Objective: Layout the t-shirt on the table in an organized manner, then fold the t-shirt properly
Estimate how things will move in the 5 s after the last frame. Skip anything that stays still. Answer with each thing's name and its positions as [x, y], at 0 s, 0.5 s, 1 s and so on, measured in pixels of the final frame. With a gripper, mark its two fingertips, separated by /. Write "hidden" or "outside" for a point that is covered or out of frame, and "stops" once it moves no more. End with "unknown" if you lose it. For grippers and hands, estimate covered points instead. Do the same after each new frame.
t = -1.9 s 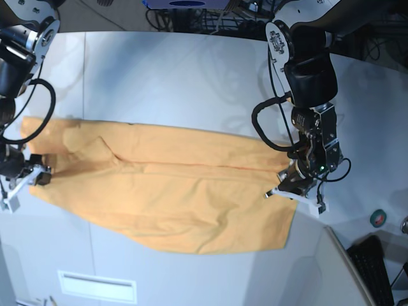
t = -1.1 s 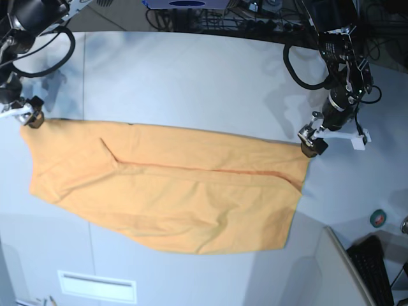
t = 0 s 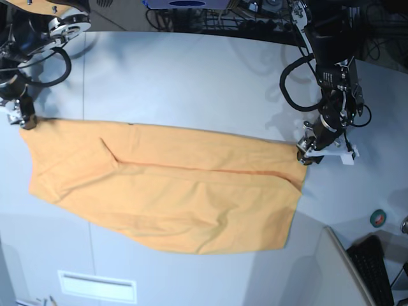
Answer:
orange t-shirt: [172, 181] [172, 181] [172, 181] [172, 181] [171, 181] [171, 181] [166, 180] [151, 212] [143, 244] [117, 268] [132, 250]
robot's left gripper: [311, 150]/[303, 161] [311, 151]/[303, 161] [310, 151]/[303, 161] [310, 151]/[302, 161] [309, 151]/[301, 161] [298, 159]/[297, 160] [309, 165]/[308, 165] [314, 265]/[313, 266] outside outside outside
robot's right gripper: [27, 125]/[25, 108] [27, 132]/[26, 116] [34, 126]/[34, 113] [33, 129]/[33, 116] [35, 127]/[35, 121] [37, 122]/[37, 122] [28, 124]/[28, 123] [0, 220]/outside outside outside outside

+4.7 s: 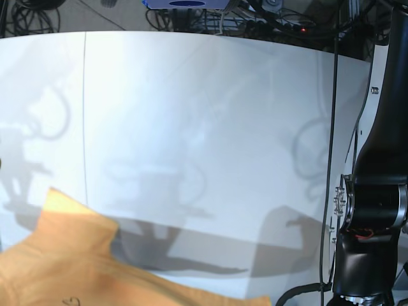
orange t-shirt: [105, 277] [149, 232] [157, 172] [164, 148] [172, 131] [172, 127] [171, 126] stops
robot's left gripper: outside [306, 239]/[305, 240] [295, 141]/[293, 141] [305, 113]/[303, 113] [320, 91]/[319, 91] [341, 86]/[313, 94] [317, 129]/[317, 129] [314, 110]/[314, 110] [328, 119]/[328, 119] [337, 118]/[337, 119] [337, 118]/[337, 118]
robot's right gripper: outside outside [18, 102]/[17, 102] [29, 72]/[29, 72] [33, 57]/[33, 57] [18, 61]/[9, 55] [6, 149]/outside [28, 160]/[13, 149] [34, 154]/[27, 151] [35, 152]/[34, 152] [45, 140]/[45, 140]

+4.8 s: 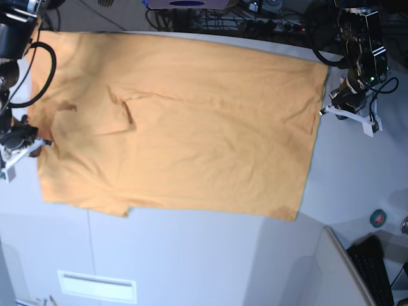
robot's left gripper: [338, 118]/[338, 118] [337, 118]/[337, 118] [338, 117]/[338, 117] [338, 117]/[338, 117] [341, 113]/[341, 113] [355, 137]/[343, 144] [355, 134]/[342, 142] [357, 132]/[343, 140] [346, 155]/[321, 169] [321, 174]/[295, 186] [303, 177]/[302, 177]
robot's right gripper: [36, 157]/[35, 157] [62, 119]/[61, 119] [51, 170]/[34, 160] [55, 163]/[43, 155] [49, 163]/[49, 163] [49, 171]/[49, 170] [56, 172]/[46, 166] [54, 163]/[50, 161] stops

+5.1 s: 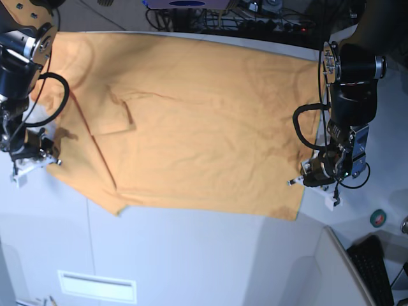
orange t-shirt: [177, 124] [175, 119] [172, 111] [171, 108] [171, 108] [171, 109] [172, 110] [173, 115] [174, 123] [173, 124] [174, 118]
robot's left gripper: [303, 177]/[302, 177] [302, 176]/[302, 177] [316, 125]/[316, 125] [339, 113]/[313, 120] [336, 152]/[310, 163] [323, 156]/[297, 165] [305, 161]/[301, 162] [303, 195]/[302, 196] [297, 221]/[296, 222] [296, 216]/[295, 216] [307, 189]/[306, 189]
robot's right gripper: [53, 163]/[52, 163] [52, 163]/[52, 163] [53, 163]/[53, 163] [53, 163]/[52, 163] [54, 164]/[53, 164] [52, 164]/[52, 164] [52, 164]/[52, 164] [51, 179]/[51, 179] [43, 207]/[42, 206] [52, 204]/[52, 204] [42, 185]/[41, 185]

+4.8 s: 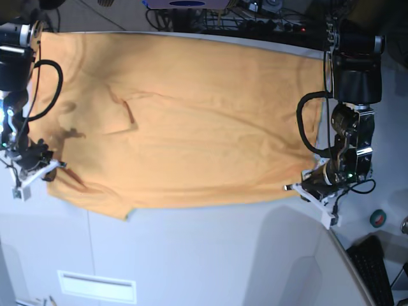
orange t-shirt: [172, 122] [177, 110] [176, 104] [175, 98] [175, 91] [176, 88] [177, 86] [177, 86] [175, 87] [175, 87] [176, 95]
robot's left gripper: [301, 196]/[300, 196] [323, 185]/[321, 185] [320, 156]/[319, 156] [319, 143]/[318, 143] [323, 134]/[322, 134] [326, 123]/[325, 123] [326, 117]/[325, 116] [336, 105]/[306, 99] [280, 100]/[280, 100] [287, 108]/[287, 108] [295, 121]/[295, 121]
robot's right gripper: [50, 184]/[50, 184] [29, 169]/[28, 168] [29, 130]/[28, 130] [36, 109]/[35, 109] [44, 96]/[44, 96] [45, 87]/[44, 87] [48, 86]/[41, 85] [50, 91]/[34, 90] [40, 120]/[40, 120] [36, 107]/[36, 107] [68, 107]/[68, 107]

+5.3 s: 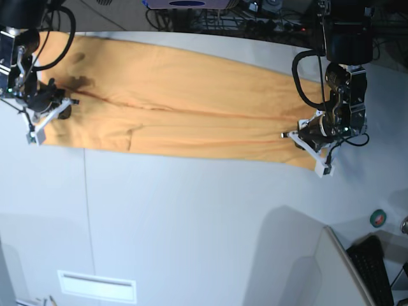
orange t-shirt: [177, 104] [175, 104] [173, 103] [171, 103] [170, 103] [172, 103] [184, 104] [173, 102] [161, 101] [157, 100] [156, 100]
robot's left gripper: [298, 140]/[298, 140] [312, 147]/[312, 147] [312, 128]/[312, 128] [336, 141]/[335, 141] [325, 140]/[299, 143] [306, 132]/[304, 132] [334, 132]/[332, 133] [251, 126]/[249, 126] [201, 124]/[199, 123] [190, 117]/[188, 116] [184, 124]/[182, 123]
robot's right gripper: [64, 117]/[64, 117] [49, 130]/[49, 130] [58, 111]/[58, 111] [54, 120]/[54, 120] [62, 118]/[62, 118] stops

